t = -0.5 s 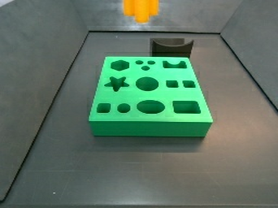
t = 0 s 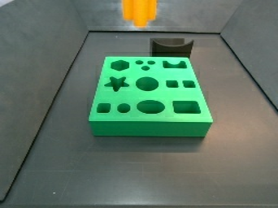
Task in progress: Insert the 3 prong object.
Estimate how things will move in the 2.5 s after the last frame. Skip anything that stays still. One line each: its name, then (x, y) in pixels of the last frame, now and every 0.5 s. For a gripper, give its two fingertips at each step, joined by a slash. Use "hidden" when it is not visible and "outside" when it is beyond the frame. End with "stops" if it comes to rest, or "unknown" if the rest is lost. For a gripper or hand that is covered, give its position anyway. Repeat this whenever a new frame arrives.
orange three-prong peg: (139, 6) (143, 20) (145, 32) (146, 42) (149, 43) (149, 43)
gripper: outside (153, 7)/(133, 8) (153, 27)/(136, 27) (153, 37)/(137, 37) (156, 38)/(141, 38) (156, 39)/(141, 38)

